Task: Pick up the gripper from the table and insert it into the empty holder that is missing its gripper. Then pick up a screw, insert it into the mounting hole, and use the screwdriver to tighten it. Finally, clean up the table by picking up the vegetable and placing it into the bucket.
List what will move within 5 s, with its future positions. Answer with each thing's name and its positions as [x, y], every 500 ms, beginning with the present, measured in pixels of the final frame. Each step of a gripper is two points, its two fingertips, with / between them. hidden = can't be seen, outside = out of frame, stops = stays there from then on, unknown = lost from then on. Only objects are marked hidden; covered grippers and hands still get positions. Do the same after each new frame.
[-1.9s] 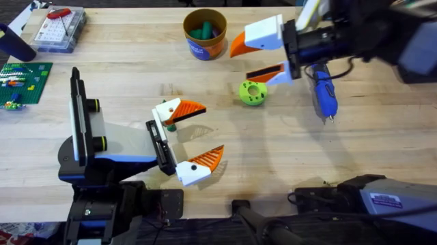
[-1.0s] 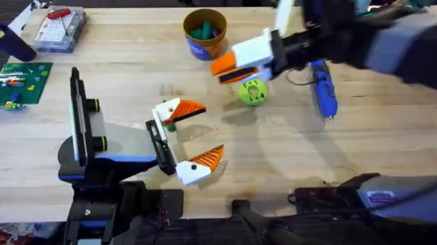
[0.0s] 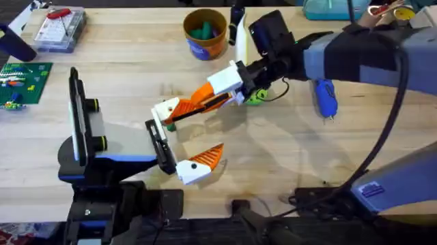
robot's right gripper: [196, 102]/[202, 109] [192, 107]/[199, 114] [193, 105]/[200, 114] [202, 107]/[208, 117] [200, 83]/[203, 95] [198, 90]/[203, 108] [195, 97]/[199, 110] [195, 104]/[197, 110] [196, 106]/[196, 106] [190, 102]/[190, 102] [188, 100]/[189, 105]

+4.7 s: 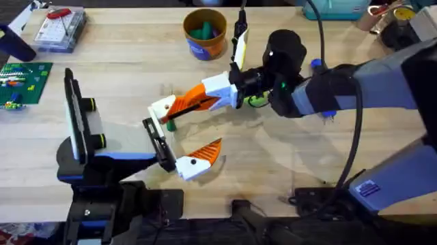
robot's right gripper: [190, 102]/[190, 102] [181, 94]/[189, 112] [188, 86]/[195, 106] [231, 60]/[241, 81] [281, 91]/[311, 87] [282, 99]/[314, 82] [259, 95]/[286, 79] [257, 95]/[283, 79] [256, 101]/[282, 86] [257, 103]/[282, 88] [257, 104]/[281, 90]

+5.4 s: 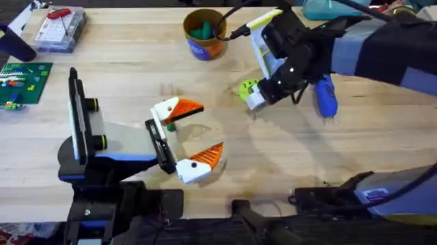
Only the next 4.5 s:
robot's right gripper: [258, 103]/[278, 92] [259, 99]/[274, 90] [260, 99]/[271, 92] [258, 97]/[268, 92] [261, 97]/[266, 94] [263, 97]/[265, 96] [264, 96]/[264, 96] [270, 80]/[270, 80] [270, 52]/[270, 52] [215, 60]/[215, 60]

